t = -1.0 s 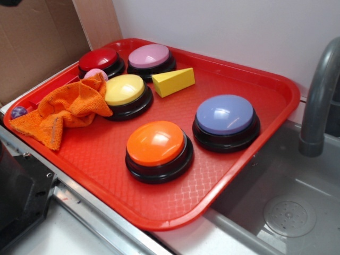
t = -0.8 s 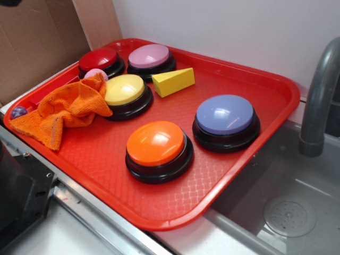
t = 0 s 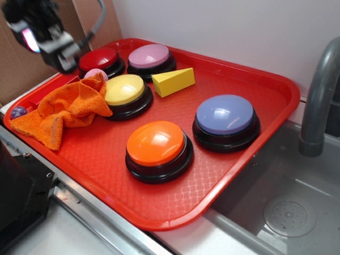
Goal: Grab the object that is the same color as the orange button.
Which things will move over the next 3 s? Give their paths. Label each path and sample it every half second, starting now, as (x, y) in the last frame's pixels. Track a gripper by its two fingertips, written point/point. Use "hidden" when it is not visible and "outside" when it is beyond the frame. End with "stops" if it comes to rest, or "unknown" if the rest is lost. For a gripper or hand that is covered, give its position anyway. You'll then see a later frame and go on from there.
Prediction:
orange cloth: (65, 109) (65, 109) (65, 109) (63, 110) (60, 110) (74, 99) (98, 82)
robot's right gripper: (43, 49)/(69, 64) (66, 93)/(92, 110) (68, 106)/(93, 122) (71, 110)/(92, 121) (73, 114)/(83, 119) (71, 109)/(79, 112) (88, 72)/(97, 74)

